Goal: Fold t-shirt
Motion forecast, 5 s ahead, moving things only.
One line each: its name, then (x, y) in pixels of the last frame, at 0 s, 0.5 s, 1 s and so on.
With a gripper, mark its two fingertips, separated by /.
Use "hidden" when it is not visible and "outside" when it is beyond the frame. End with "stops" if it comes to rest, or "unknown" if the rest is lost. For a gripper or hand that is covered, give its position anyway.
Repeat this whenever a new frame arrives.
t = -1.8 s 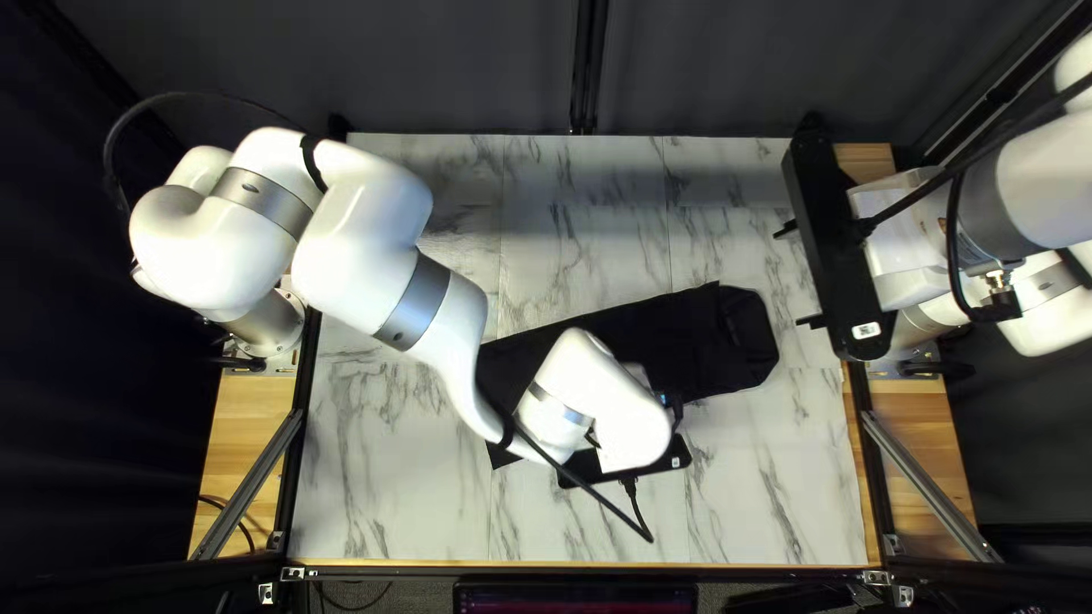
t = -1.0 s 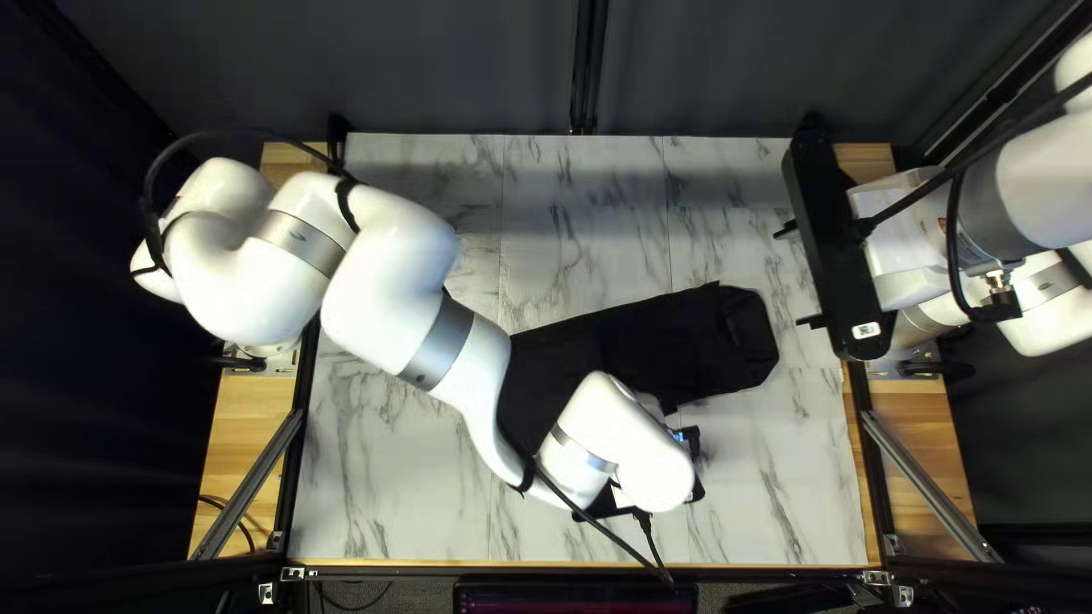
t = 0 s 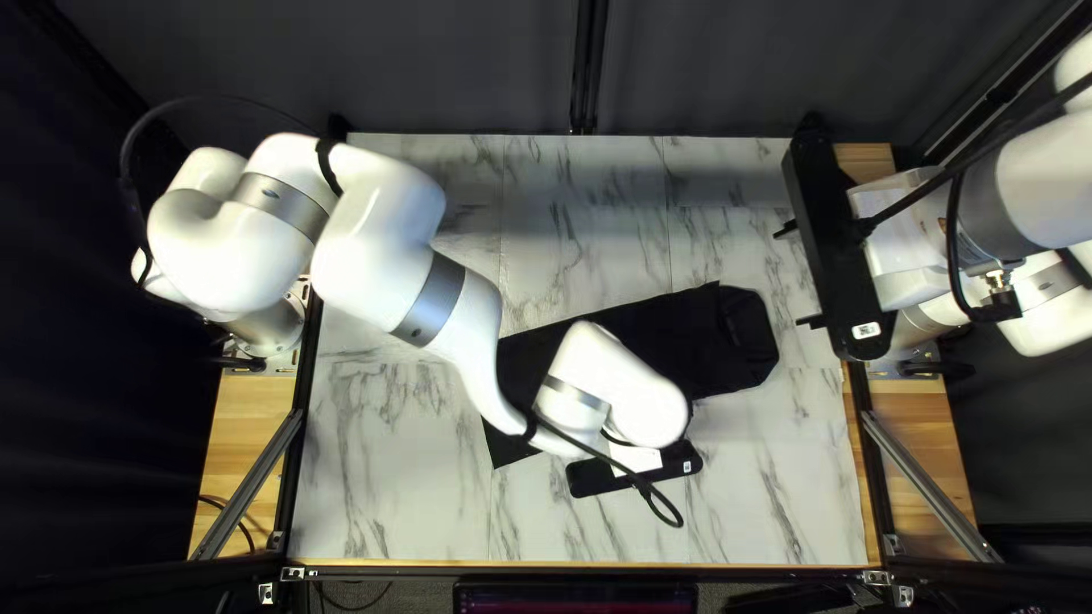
left gripper: (650, 401)/(602, 411) (632, 387)/(578, 400) (550, 305)/(497, 337) (466, 196)/(416, 258) (428, 156)/(382, 228) (399, 137)/(361, 214) (379, 108)/(344, 190) (362, 88)/(330, 174) (338, 63)/(314, 153) (326, 52)/(305, 146) (326, 53)/(304, 147)

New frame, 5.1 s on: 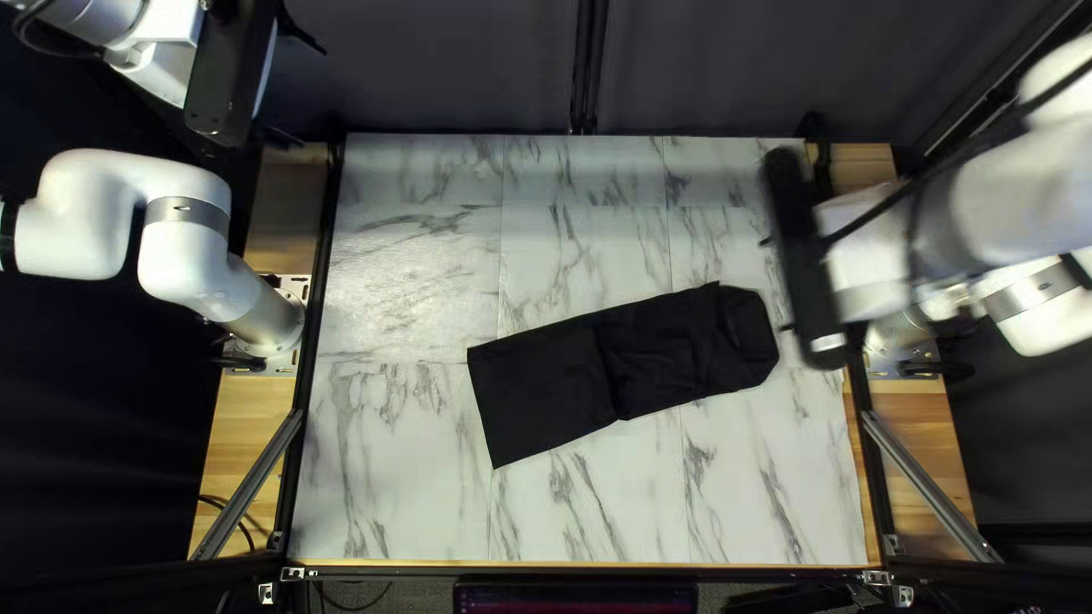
black t-shirt: (618, 367) (618, 367) (618, 367) (618, 367) (617, 367) (611, 370) (596, 376) (577, 383) (557, 390) stops
right gripper: (759, 244)/(778, 329) (707, 324)/(717, 380) (716, 337)/(730, 387) (722, 327)/(736, 374) (725, 325)/(736, 356) (713, 334)/(717, 345) (677, 337)/(681, 345) (638, 343)/(642, 350) (599, 349)/(604, 356) (604, 348)/(609, 355) (638, 346)/(643, 353)

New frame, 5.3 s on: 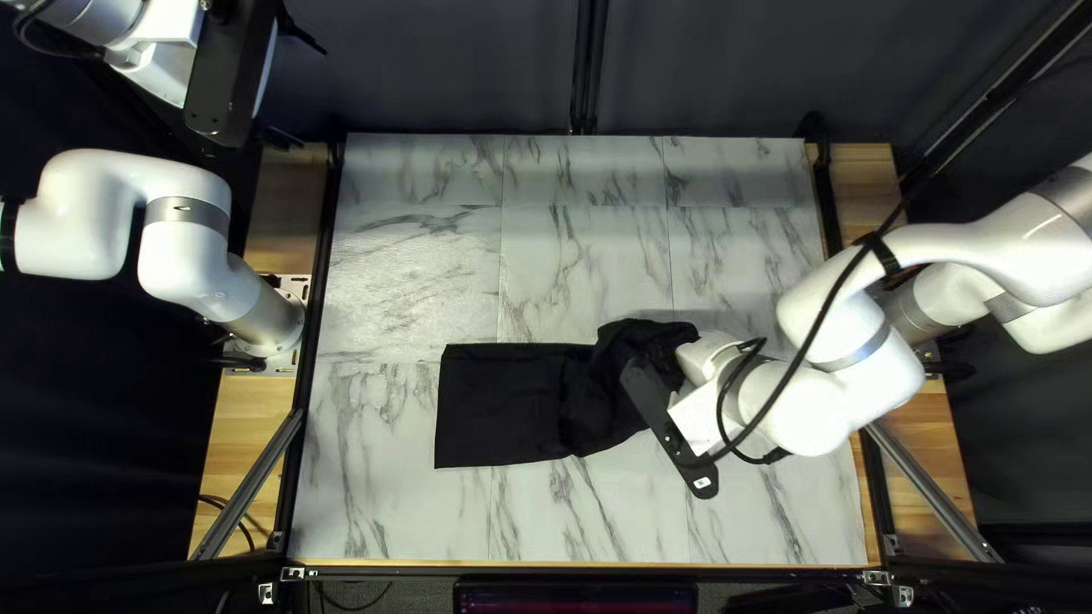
black t-shirt: (567, 396) (574, 397) (582, 397) (587, 397) (593, 396) (597, 397) (599, 397) (601, 397) (601, 397) (597, 398) (592, 399)
left gripper: (326, 53)/(304, 147) (357, 79)/(339, 170) (488, 244)/(466, 316) (532, 336)/(516, 392) (542, 363)/(532, 415) (556, 379)/(550, 427) (560, 380)/(555, 428) (564, 381)/(559, 429) (567, 378)/(563, 426) (570, 376)/(566, 424) (574, 374)/(571, 421)
right gripper: (660, 350)/(665, 356) (670, 351)/(675, 358) (686, 351)/(691, 357) (691, 349)/(697, 356) (700, 348)/(705, 355) (702, 349)/(707, 356) (703, 352)/(709, 359) (705, 353)/(710, 360) (703, 353)/(708, 360) (693, 355)/(698, 361) (676, 355)/(681, 362)

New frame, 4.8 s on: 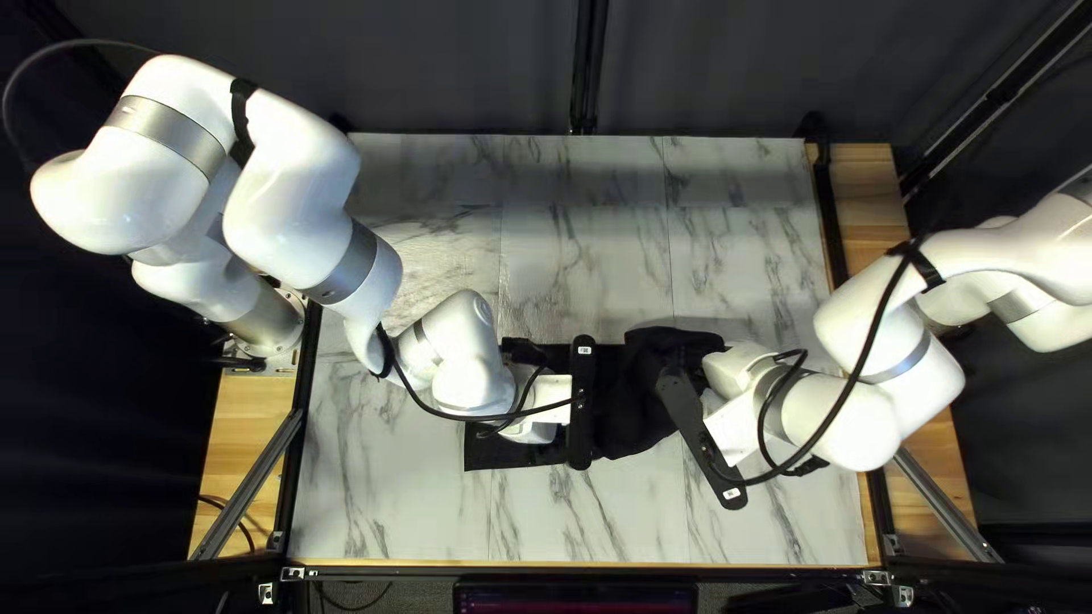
black t-shirt: (594, 399) (589, 398) (584, 398) (576, 400) (570, 401) (570, 401) (569, 403) (567, 404) (564, 405) stops
left gripper: (572, 375)/(568, 423) (576, 372)/(573, 420) (578, 370)/(576, 418) (578, 370)/(575, 418) (579, 370)/(576, 418) (581, 370)/(578, 418) (580, 374)/(577, 422) (583, 375)/(579, 423) (585, 376)/(579, 423) (567, 376)/(562, 425) (524, 355)/(518, 411)
right gripper: (682, 356)/(688, 363) (670, 354)/(675, 361) (654, 354)/(659, 361) (631, 360)/(636, 367) (615, 368)/(620, 375) (616, 368)/(621, 375) (615, 371)/(620, 378) (613, 373)/(618, 380) stops

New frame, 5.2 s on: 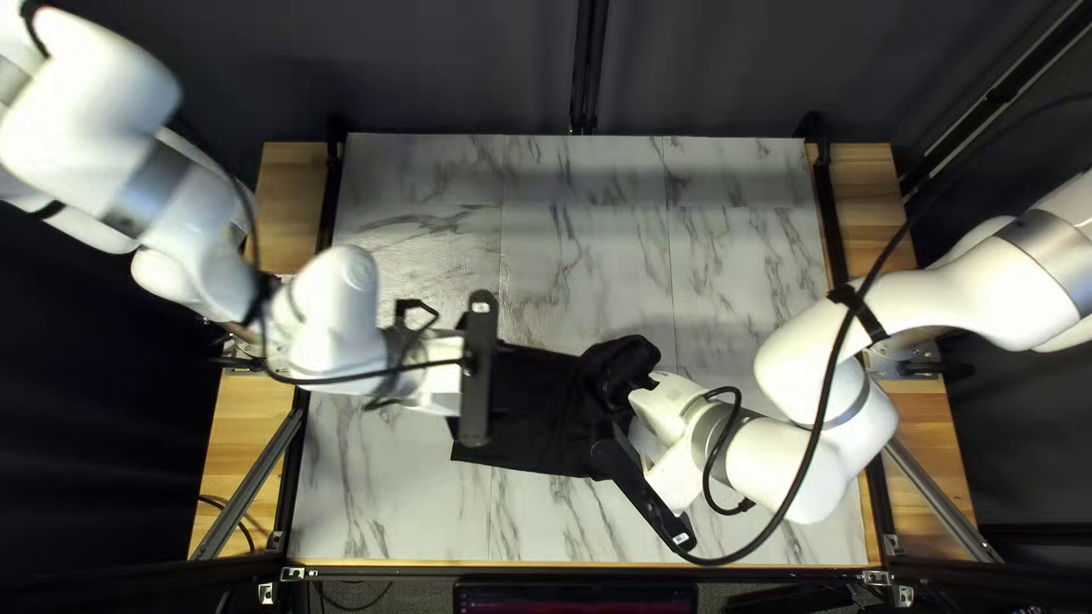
black t-shirt: (556, 408) (556, 408) (556, 408) (553, 408) (547, 408) (540, 410) (532, 417) stops
left gripper: (507, 346)/(502, 404) (458, 292)/(453, 369) (400, 216)/(391, 307) (377, 186)/(367, 281) stops
right gripper: (606, 375)/(611, 382) (606, 375)/(611, 382) (604, 374)/(610, 381) (583, 374)/(589, 381) (549, 376)/(554, 383) (516, 386)/(521, 393) (492, 405)/(497, 413) (492, 398)/(508, 421) (562, 360)/(591, 403) (673, 311)/(707, 370) (788, 233)/(815, 317)

